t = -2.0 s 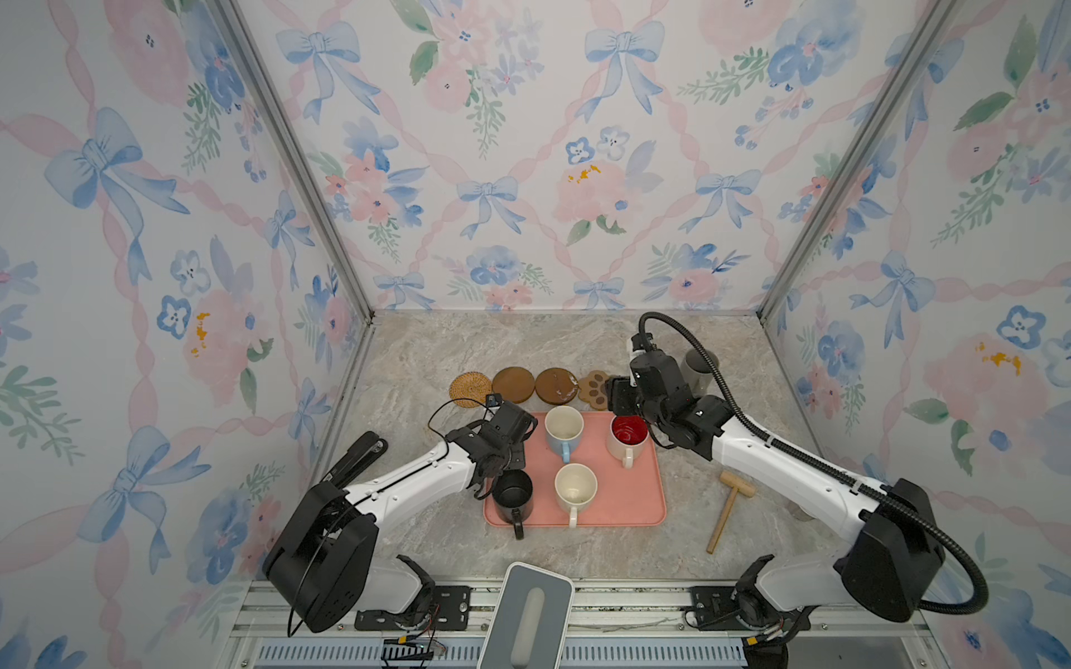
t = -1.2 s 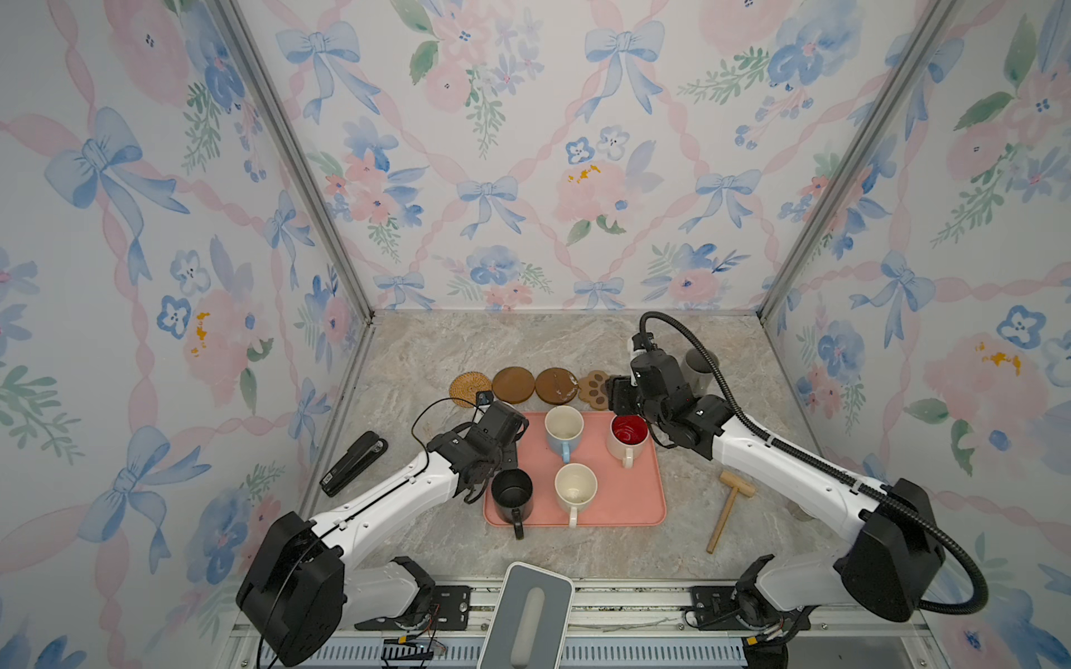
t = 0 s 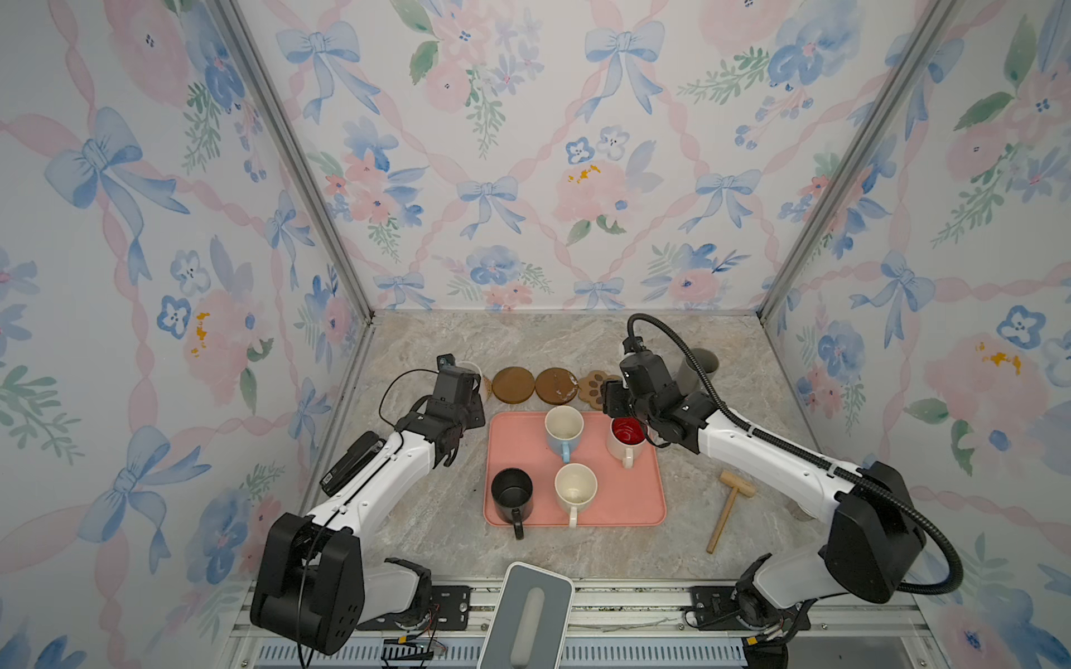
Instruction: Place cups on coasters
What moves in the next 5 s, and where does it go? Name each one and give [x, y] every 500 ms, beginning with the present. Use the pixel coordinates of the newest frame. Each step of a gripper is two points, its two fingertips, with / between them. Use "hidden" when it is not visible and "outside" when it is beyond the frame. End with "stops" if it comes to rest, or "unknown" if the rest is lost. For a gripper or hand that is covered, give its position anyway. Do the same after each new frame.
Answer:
robot's left gripper: [463, 405]/[468, 405] [463, 397]/[467, 396] [463, 394]/[467, 394] [463, 387]/[467, 386] [463, 378]/[467, 377] [464, 387]/[468, 386] [465, 391]/[469, 391] [466, 393]/[470, 393] [465, 407]/[475, 406] stops

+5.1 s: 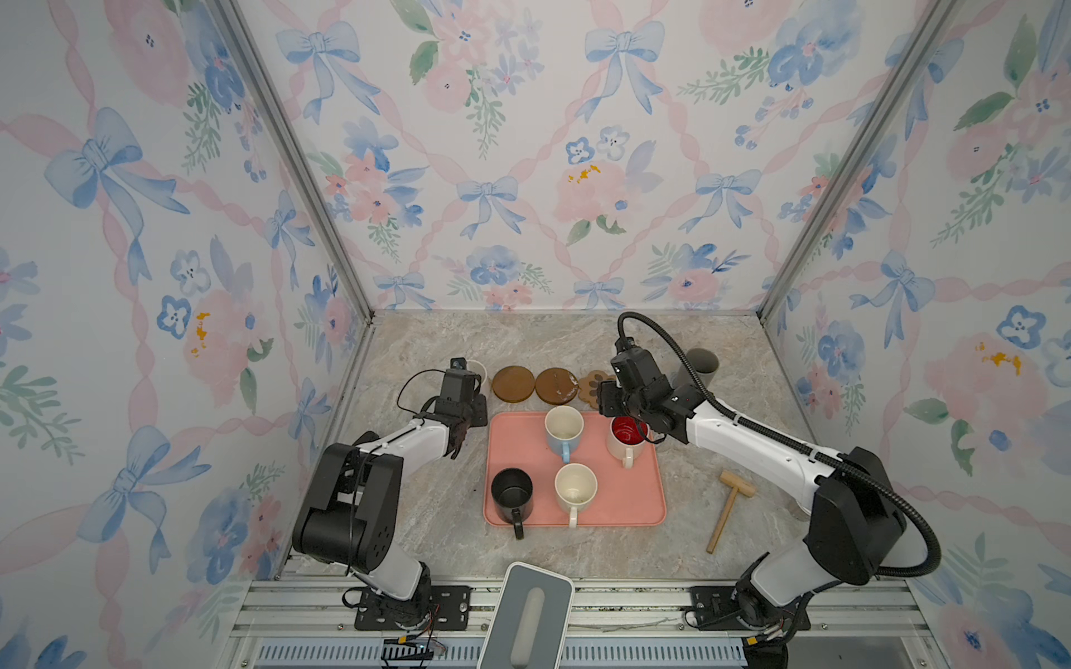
robot's left gripper: [470, 405]/[474, 405] [472, 405]/[477, 405] [468, 402]/[472, 402] [470, 393]/[474, 392] [465, 395]/[469, 394] [465, 395]/[469, 394] [467, 394]/[471, 394] [458, 392]/[478, 390] [442, 366]/[467, 361] [440, 388]/[469, 386] [449, 393]/[478, 392]
robot's right gripper: [598, 391]/[623, 389] [599, 391]/[623, 389] [599, 391]/[624, 389] [599, 392]/[624, 390] [599, 394]/[623, 392] [598, 394]/[623, 392] [598, 394]/[623, 392] [598, 394]/[622, 392] [603, 394]/[629, 391] [619, 414]/[649, 408] [649, 464]/[681, 460]

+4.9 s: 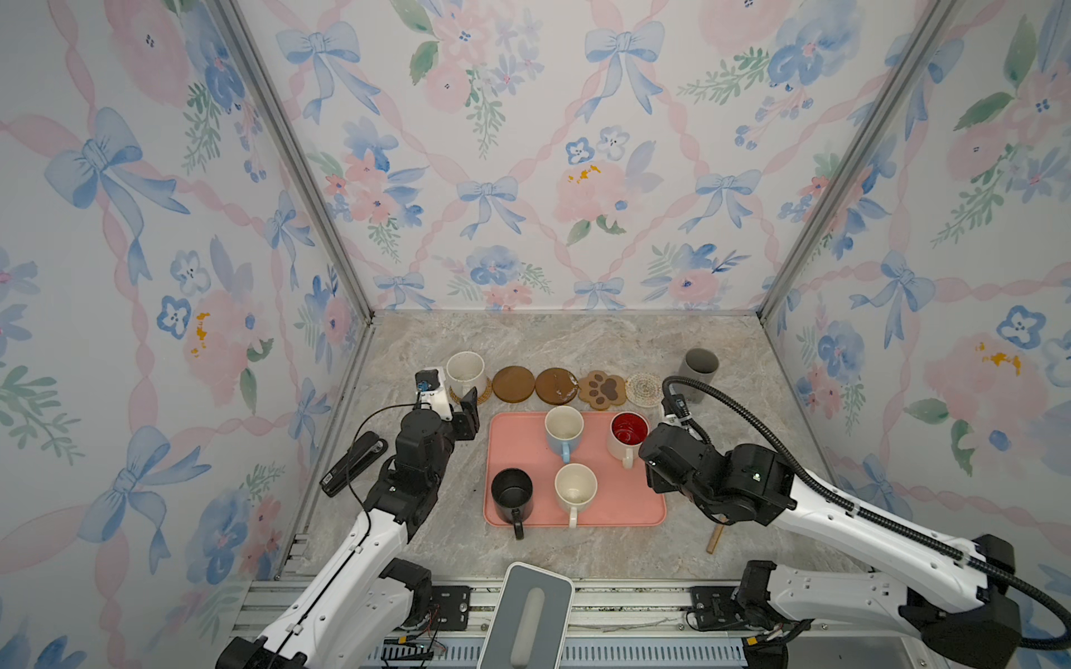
white mug with red interior: [627, 438] [627, 438] [627, 438] hidden hidden hidden hidden [636, 426] [653, 400] [651, 385] [649, 378]
robot's right gripper: [647, 455]/[679, 451] [630, 462]/[660, 458] [619, 458]/[644, 457] [618, 459]/[637, 459] [619, 457]/[636, 457] [623, 455]/[630, 455] [628, 456]/[634, 456] [634, 448]/[640, 448] [652, 424]/[657, 424] [650, 405]/[655, 406] [647, 399]/[652, 399]

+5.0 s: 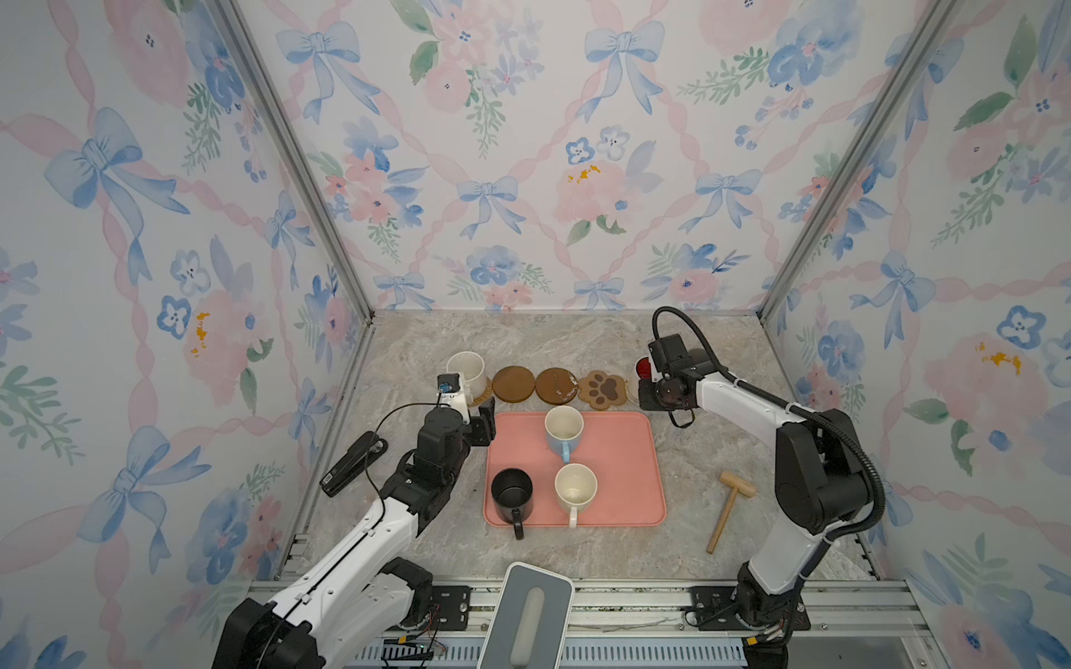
robot's left gripper: [462, 401]/[492, 400] [461, 400]/[491, 399] [461, 402]/[491, 401] [461, 402]/[491, 401] [461, 402]/[491, 401] [461, 402]/[491, 402] [465, 404]/[496, 405] [465, 405]/[496, 406] [476, 422]/[504, 423] [491, 443]/[516, 443] [516, 478]/[538, 480]
robot's right gripper: [647, 399]/[652, 399] [647, 394]/[652, 395] [647, 397]/[652, 397] [646, 398]/[651, 398] [644, 398]/[652, 399] [638, 399]/[658, 399] [634, 394]/[657, 393] [602, 417]/[627, 413] [590, 441]/[616, 435] [594, 446]/[621, 441] [597, 454]/[624, 448]

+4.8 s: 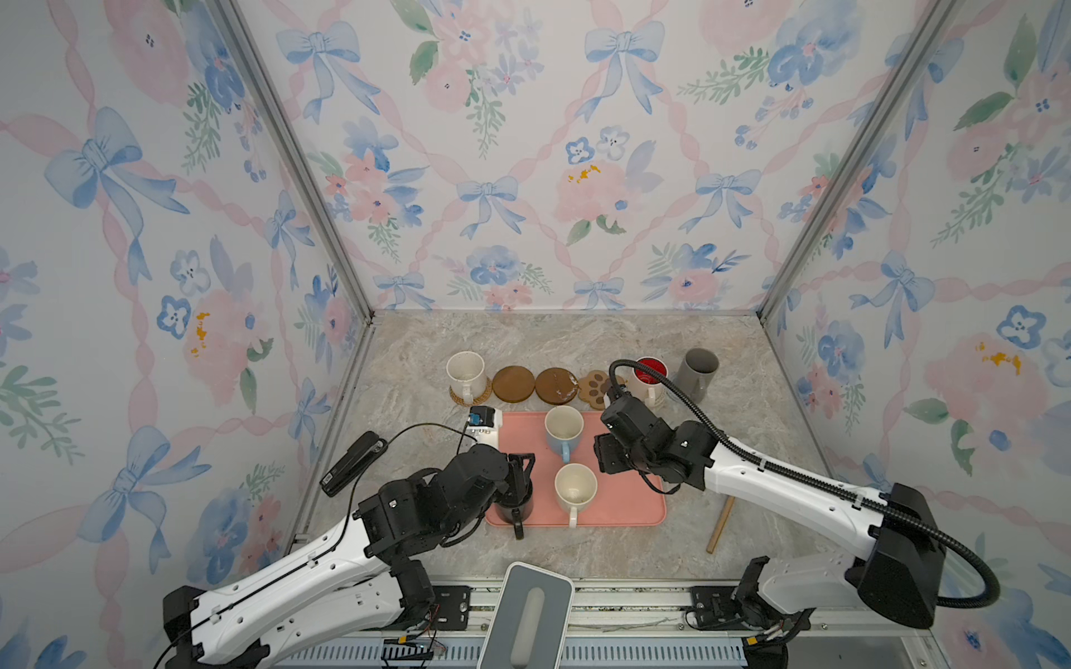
black mug: [512, 497] [512, 497] [512, 497] [512, 497] [512, 497] [512, 497] [510, 493] [509, 488] [509, 487] [512, 472] [511, 454]
robot's left gripper: [509, 459]/[532, 459] [510, 501]/[532, 501] [506, 524]/[529, 523] [500, 529]/[527, 525] [491, 525]/[518, 520] [498, 519]/[523, 515] [501, 519]/[518, 516] [501, 516]/[514, 514] [506, 513]/[511, 512] [508, 500]/[514, 499] [510, 481]/[515, 480]

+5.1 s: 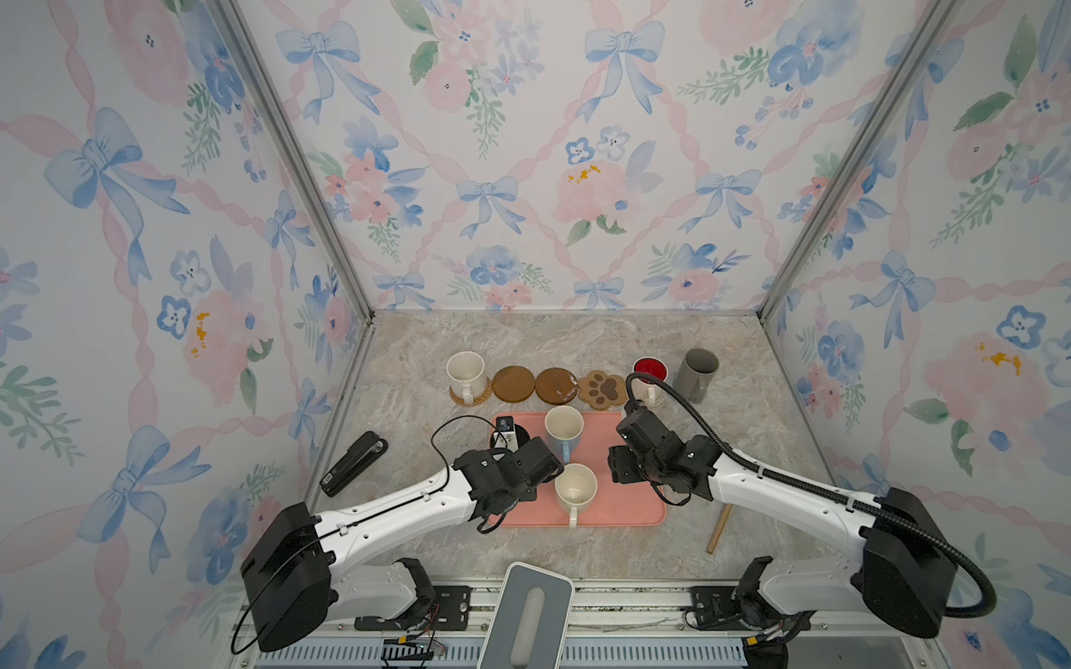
black mug: [510, 450] [505, 425] [508, 396] hidden hidden hidden hidden hidden [514, 370] stops
robot's left gripper: [509, 477]/[514, 477] [504, 451]/[509, 450] [508, 419]/[513, 419] [511, 399]/[515, 399] [515, 388]/[519, 388] [513, 389]/[517, 388] [512, 389]/[516, 389] [512, 390]/[517, 390] [507, 384]/[524, 383] [499, 367]/[519, 365] [489, 375]/[510, 373]
robot's right gripper: [609, 461]/[637, 458] [614, 459]/[641, 457] [621, 459]/[649, 457] [627, 458]/[656, 457] [629, 459]/[657, 458] [630, 459]/[658, 458] [630, 459]/[658, 458] [630, 459]/[658, 458] [630, 459]/[659, 458] [630, 462]/[659, 459] [601, 490]/[631, 483]

